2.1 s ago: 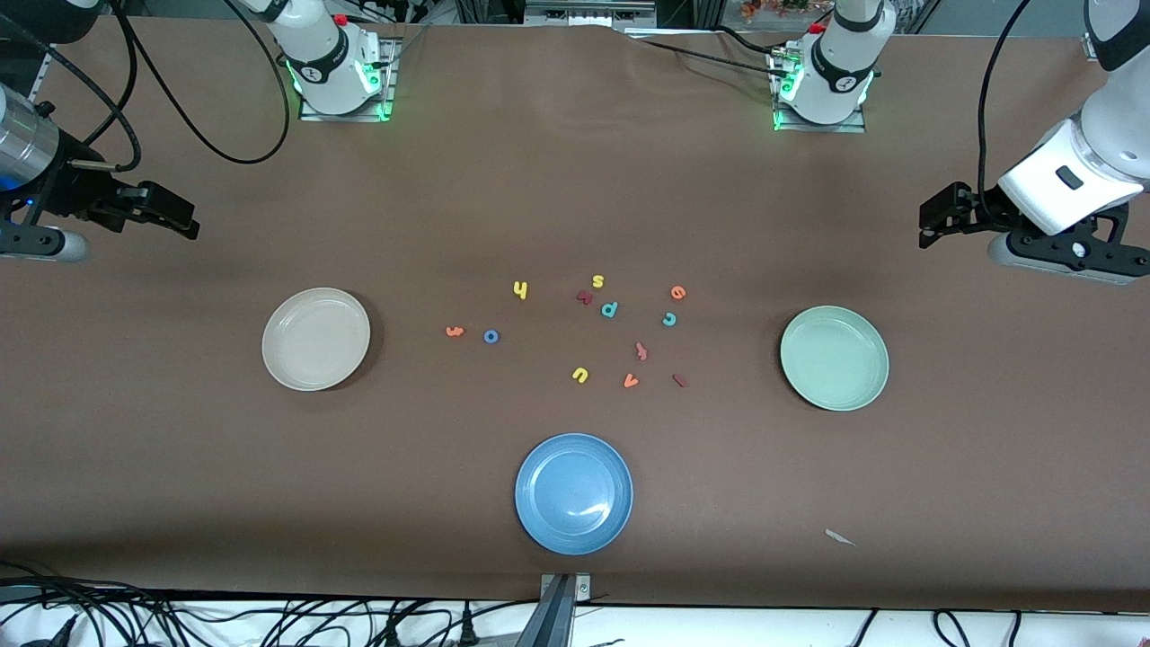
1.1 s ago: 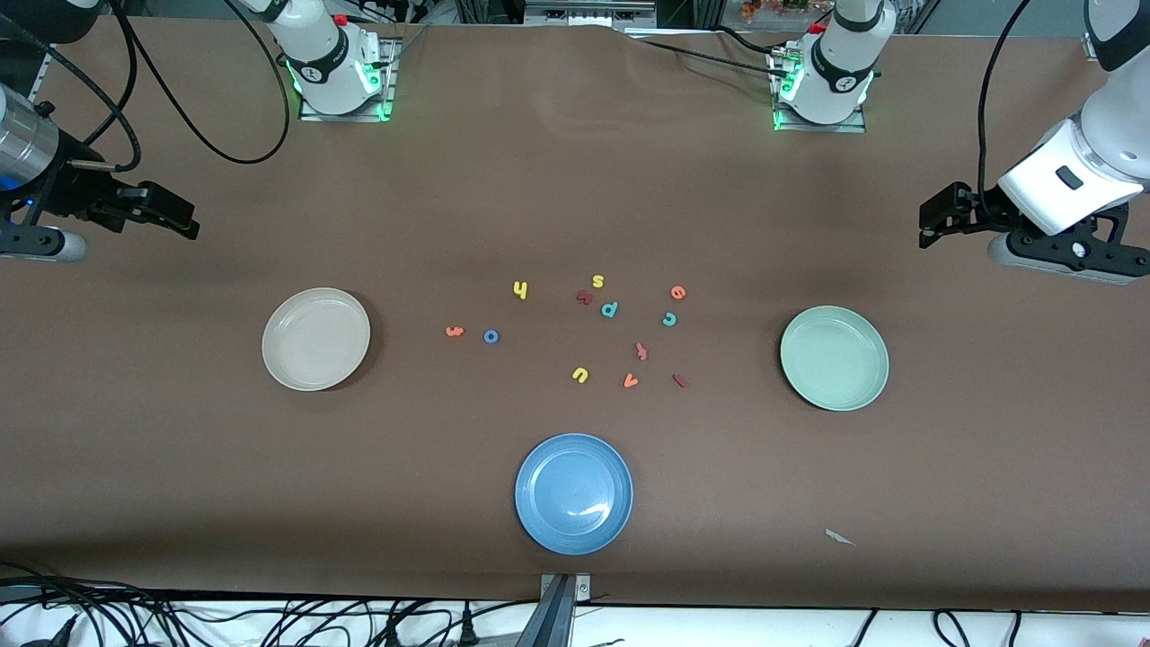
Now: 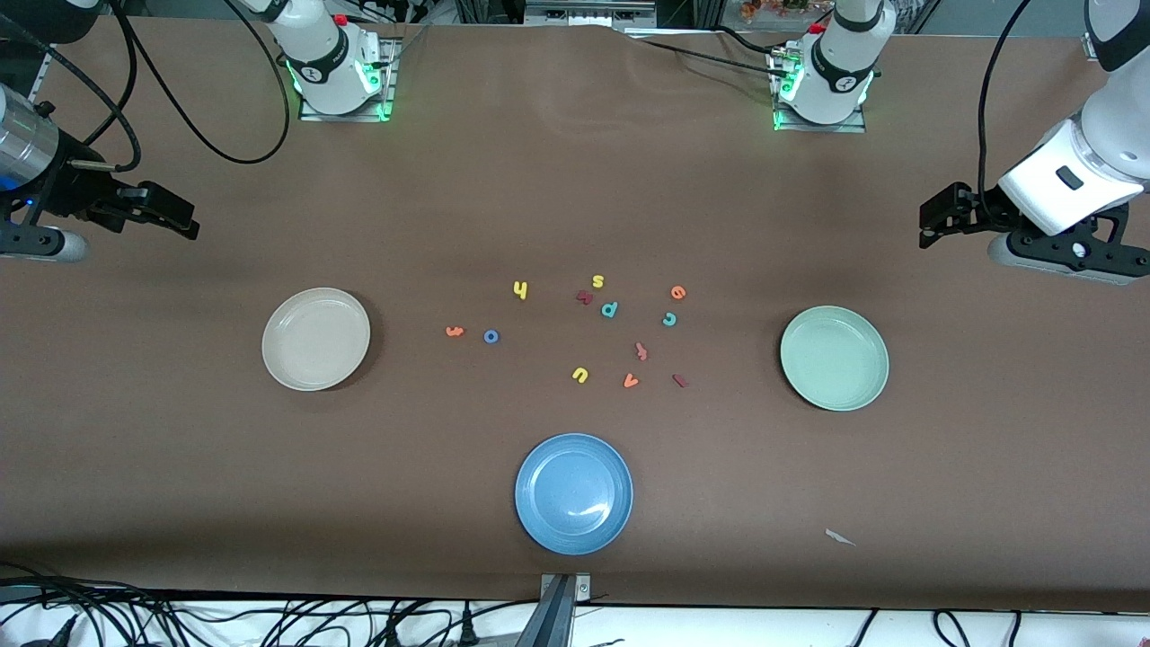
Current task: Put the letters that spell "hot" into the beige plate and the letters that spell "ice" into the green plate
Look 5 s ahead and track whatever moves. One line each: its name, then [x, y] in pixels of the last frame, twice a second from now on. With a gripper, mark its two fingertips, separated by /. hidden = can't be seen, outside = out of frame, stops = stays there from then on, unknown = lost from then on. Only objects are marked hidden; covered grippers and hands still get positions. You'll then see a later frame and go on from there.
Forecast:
robot's left gripper: [924, 241]/[997, 253] [924, 241]/[997, 253] [924, 241]/[997, 253] [918, 247]/[989, 259] [884, 256]/[951, 271] [802, 316]/[862, 325] [711, 365]/[762, 357] [658, 374]/[697, 355] [665, 378]/[688, 366] [670, 379]/[688, 368] [674, 374]/[678, 371]
robot's right gripper: [126, 227]/[193, 233] [126, 227]/[193, 233] [126, 227]/[193, 233] [126, 227]/[193, 233] [127, 228]/[195, 234] [156, 233]/[223, 237] [250, 254]/[311, 266] [337, 272]/[393, 283] [422, 271]/[471, 287] [472, 267]/[516, 283] [491, 269]/[536, 277]

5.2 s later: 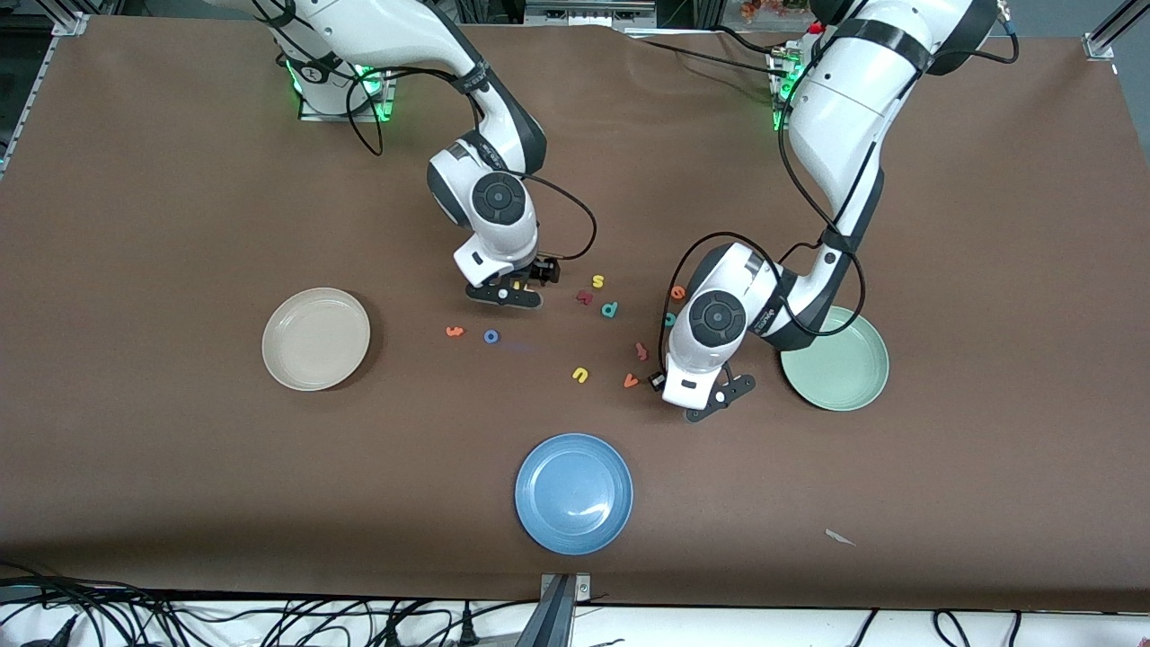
yellow letter h: [519, 289] [519, 291] [519, 293] [514, 297] [512, 298] [512, 298] [507, 304] [472, 321] [407, 335] [348, 333] [333, 328]
robot's left gripper: [674, 377]/[678, 374] [711, 372]/[716, 370] [771, 352]/[776, 350] [819, 356]/[825, 355] [772, 350]/[805, 345] [674, 312]/[724, 315] [639, 301]/[672, 310] [642, 310]/[674, 319] [652, 313]/[677, 320] [661, 316]/[673, 320] [733, 331]/[746, 334]
robot's right gripper: [496, 276]/[541, 283] [502, 286]/[543, 292] [507, 288]/[539, 292] [504, 293]/[530, 296] [510, 291]/[531, 294] [513, 292]/[527, 294] [512, 295]/[525, 297] [477, 310]/[490, 312] [391, 336]/[405, 336] [328, 339]/[342, 337] [317, 329]/[342, 327]

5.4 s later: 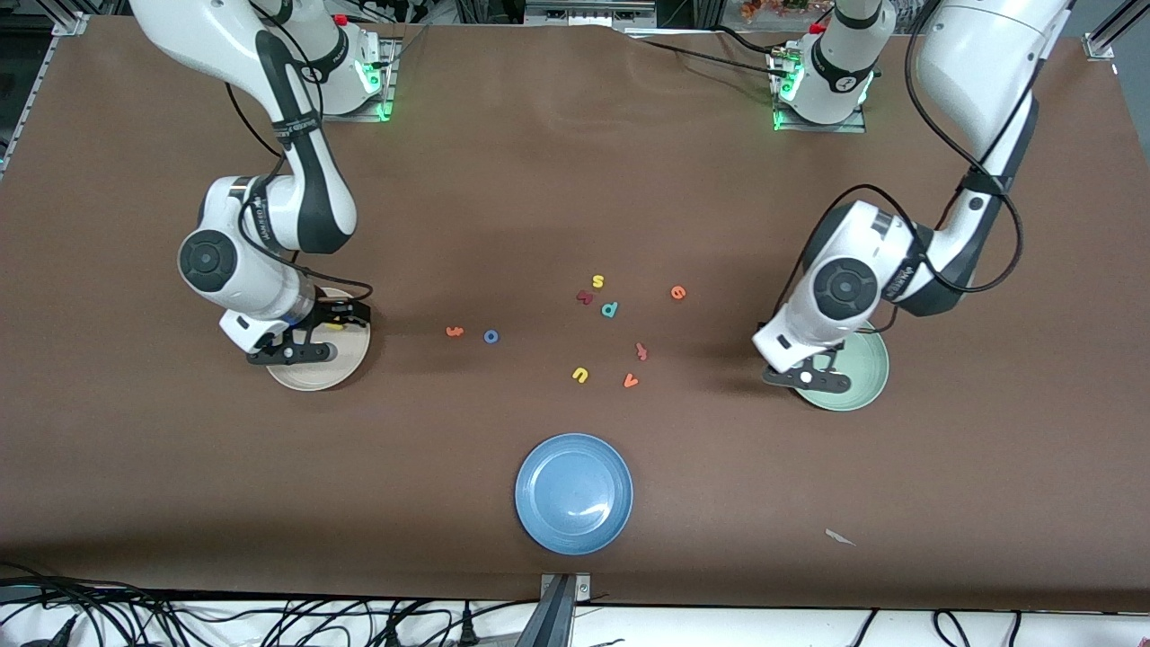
robot's left gripper: [783, 343]/[796, 345] [814, 346]/[835, 349] [728, 323]/[776, 320] [676, 295]/[719, 289] [656, 292]/[695, 288] [660, 290]/[687, 287] [667, 290]/[681, 289] [674, 295]/[688, 294] [753, 314]/[769, 315] [825, 335]/[841, 336] [810, 339]/[847, 344]
robot's right gripper: [312, 326]/[360, 324] [377, 320]/[422, 327] [439, 325]/[483, 338] [467, 329]/[508, 344] [475, 331]/[511, 345] [482, 335]/[508, 345] [483, 337]/[506, 345] [483, 340]/[501, 347] [484, 341]/[498, 346] [486, 342]/[498, 346] [454, 343]/[468, 346]

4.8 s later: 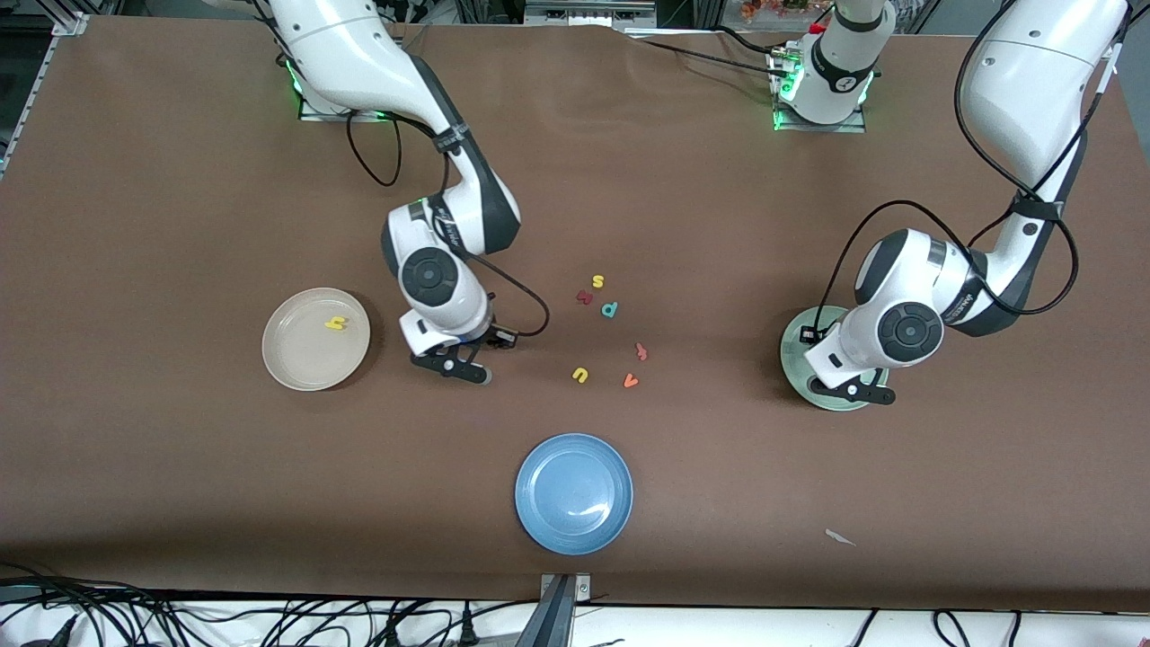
robot's left gripper: [818, 338]/[839, 340] [808, 344]/[860, 351] [848, 326]/[912, 331] [903, 270]/[978, 270] [912, 239]/[984, 241] [901, 238]/[972, 241] stops
robot's right gripper: [481, 340]/[495, 345] [405, 343]/[420, 344] [329, 339]/[344, 338] [308, 342]/[345, 340] [386, 329]/[431, 337] [419, 327]/[462, 340] [434, 325]/[471, 337] [437, 330]/[469, 340] [443, 333]/[465, 340] stops

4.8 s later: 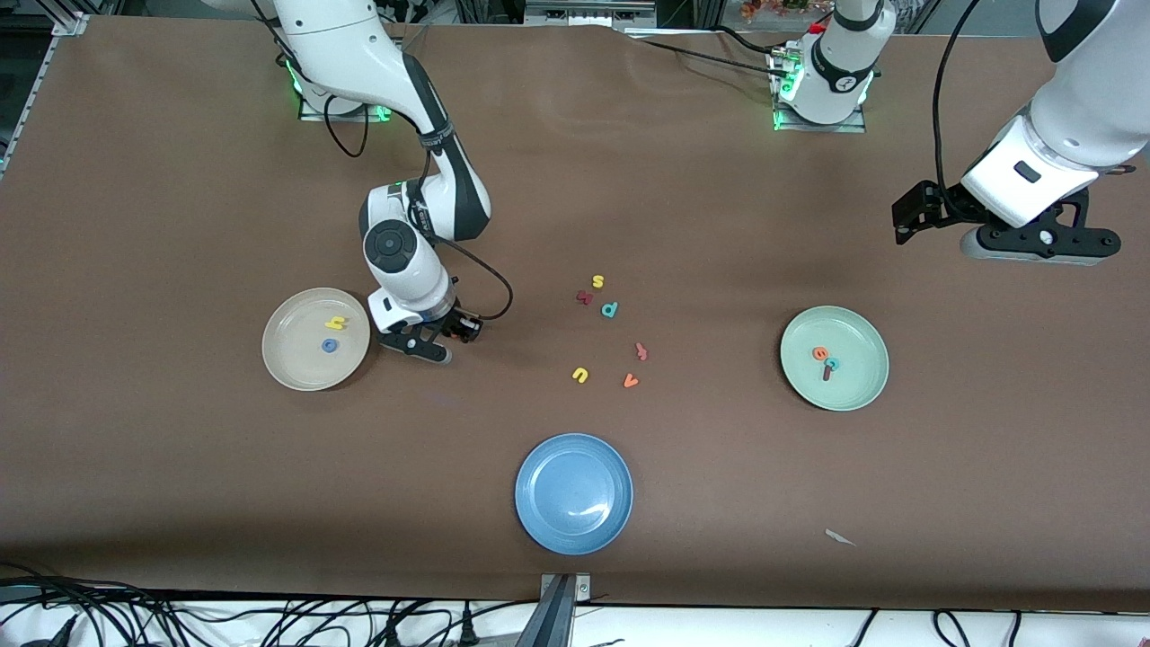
orange letter t: [451, 332] [451, 332] hidden hidden hidden hidden hidden hidden [284, 349] stops
robot's right gripper: [447, 334]/[464, 339] [449, 334]/[464, 339] [453, 331]/[469, 335] [387, 340]/[404, 341] [306, 344]/[324, 342] [284, 347]/[327, 347] [312, 334]/[364, 336] [317, 328]/[371, 330] [222, 316]/[280, 318] [127, 231]/[194, 236] [101, 225]/[168, 232]

